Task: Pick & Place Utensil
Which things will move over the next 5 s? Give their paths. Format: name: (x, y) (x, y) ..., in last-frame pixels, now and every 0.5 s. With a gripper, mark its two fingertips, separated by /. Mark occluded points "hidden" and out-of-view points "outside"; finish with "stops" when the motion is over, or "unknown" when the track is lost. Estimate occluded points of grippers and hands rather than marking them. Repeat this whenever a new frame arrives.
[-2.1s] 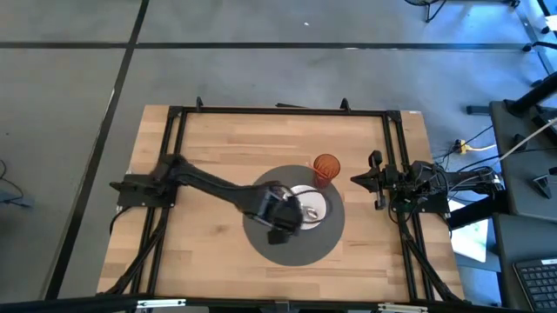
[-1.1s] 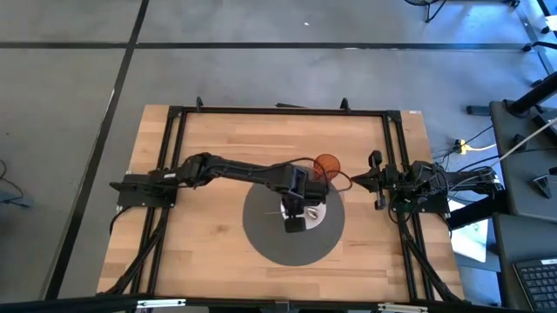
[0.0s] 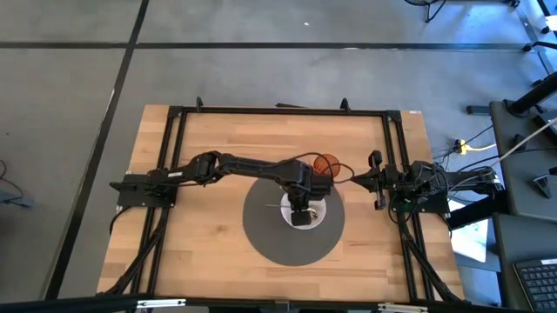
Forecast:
robot's left gripper: (300, 208)/(300, 208) (300, 204)/(300, 209) (285, 177)/(284, 177) (229, 167)/(229, 167) (210, 167)/(210, 167) (214, 171)/(214, 171) (217, 168)/(217, 168) (220, 178)/(220, 178) stops

